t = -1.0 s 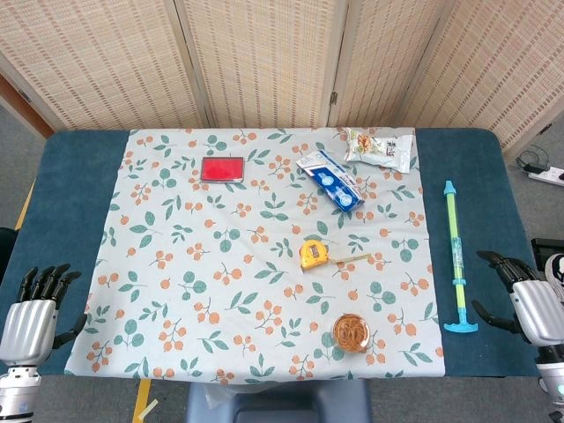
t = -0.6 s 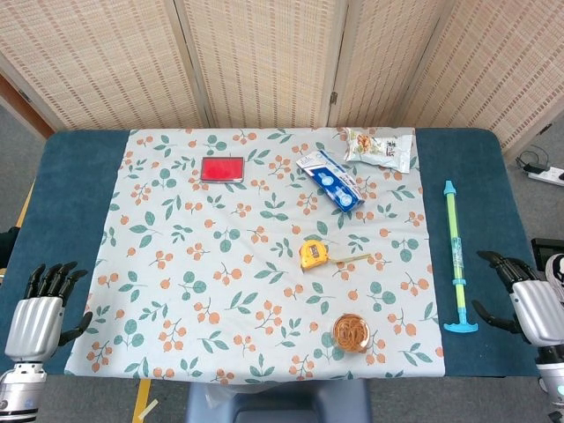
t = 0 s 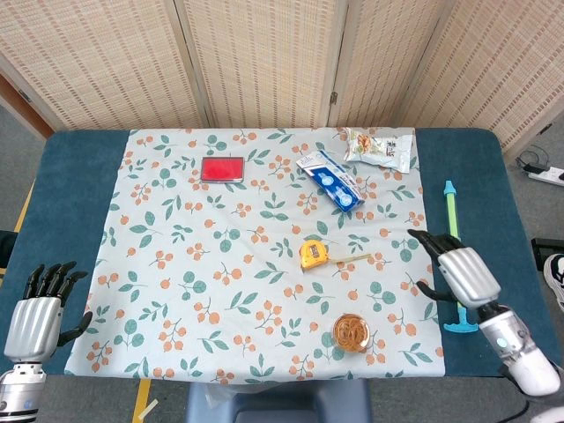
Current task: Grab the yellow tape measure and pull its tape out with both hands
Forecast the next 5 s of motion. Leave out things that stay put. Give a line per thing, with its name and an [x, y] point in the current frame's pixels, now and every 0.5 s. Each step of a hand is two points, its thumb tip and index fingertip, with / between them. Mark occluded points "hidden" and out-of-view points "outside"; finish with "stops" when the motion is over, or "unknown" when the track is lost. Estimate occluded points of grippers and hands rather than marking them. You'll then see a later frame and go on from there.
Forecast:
yellow tape measure: [313, 255] [313, 255] [313, 255] [313, 255] [315, 251] [310, 242] [285, 233] [260, 229] stops
left robot hand: [91, 312]/[87, 273] [84, 316]/[79, 277] [85, 315]/[80, 276] [80, 315]/[76, 275] [93, 304]/[90, 265] [142, 274]/[142, 234] [203, 253]/[203, 205] [237, 251]/[238, 194] [249, 247]/[251, 191] [253, 244]/[256, 188] [252, 239]/[254, 186]
right robot hand: [418, 282]/[408, 231] [348, 271]/[323, 230] [330, 271]/[303, 235] [323, 269]/[298, 239] [321, 264]/[303, 237] [312, 256]/[301, 227] [285, 250]/[278, 217] [260, 246]/[255, 212] [255, 247]/[250, 212] stops

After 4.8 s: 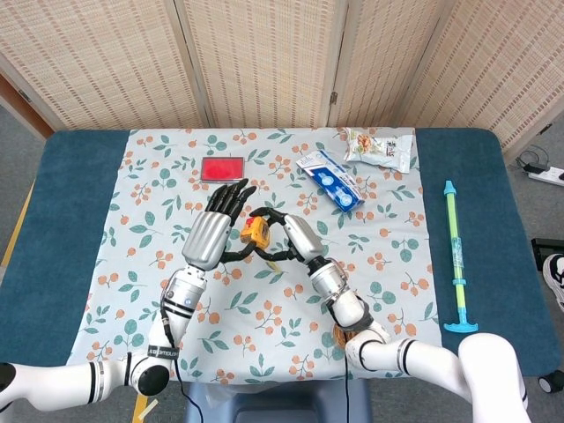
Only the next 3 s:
yellow tape measure: [256, 232] [259, 231] [260, 230] [260, 228] [264, 226] [285, 226] [332, 234]
left robot hand: [254, 242]/[256, 187] [249, 234]/[251, 186] [247, 232]/[250, 202] [246, 230]/[248, 216] [244, 225]/[244, 220] [223, 215]/[222, 211] [183, 201]/[181, 198]
right robot hand: [256, 249]/[250, 215] [257, 247]/[253, 213] [258, 245]/[254, 213] [258, 243]/[255, 210] [262, 242]/[259, 209] [284, 242]/[280, 210] [332, 249]/[327, 218]

